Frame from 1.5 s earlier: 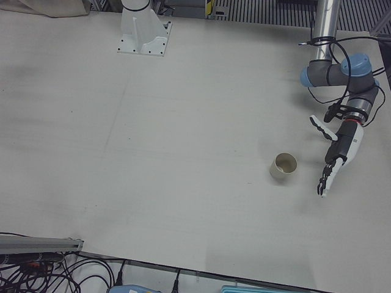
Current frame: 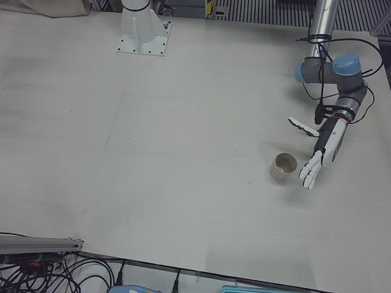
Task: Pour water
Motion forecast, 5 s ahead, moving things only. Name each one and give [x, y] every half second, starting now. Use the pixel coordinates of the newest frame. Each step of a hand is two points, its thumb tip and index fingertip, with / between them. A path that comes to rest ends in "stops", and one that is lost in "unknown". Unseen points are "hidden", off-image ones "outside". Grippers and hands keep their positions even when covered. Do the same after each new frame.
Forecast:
right robot hand: [290, 119]/[301, 178] [287, 126]/[300, 185] [285, 134]/[300, 192] [283, 140]/[298, 197] [279, 140]/[292, 196] [276, 141]/[285, 195] [273, 144]/[278, 190] [269, 151]/[271, 181] [270, 158]/[271, 177] [272, 162]/[273, 178] [269, 161]/[269, 178]

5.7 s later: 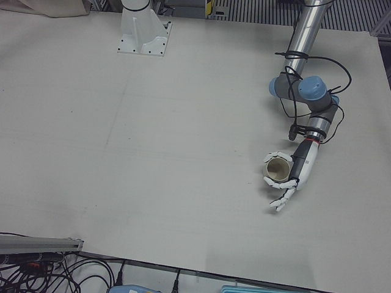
beige cup: [277, 170] [272, 170] [267, 170] [263, 168] [259, 166] [260, 165] [262, 164] [258, 161] [236, 150] [194, 131] [163, 124]
right robot hand: [265, 161]/[264, 178] [260, 162]/[259, 177] [255, 162]/[254, 177] [251, 160]/[250, 175] [247, 158]/[245, 174] [248, 157]/[246, 172] [249, 156]/[248, 171] [246, 153]/[244, 168] [226, 142]/[222, 158] [187, 122]/[180, 137] [159, 114]/[149, 128]

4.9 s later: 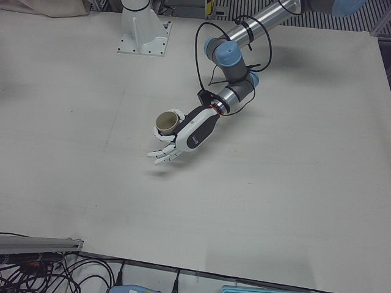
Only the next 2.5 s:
beige cup: [168, 124] [146, 122] [131, 117] [117, 111] [126, 115] [154, 129]
right robot hand: [164, 114]/[155, 128] [143, 112]/[134, 127] [129, 107]/[118, 121] [116, 101]/[104, 115] [123, 104]/[112, 119] [149, 118]/[141, 133]

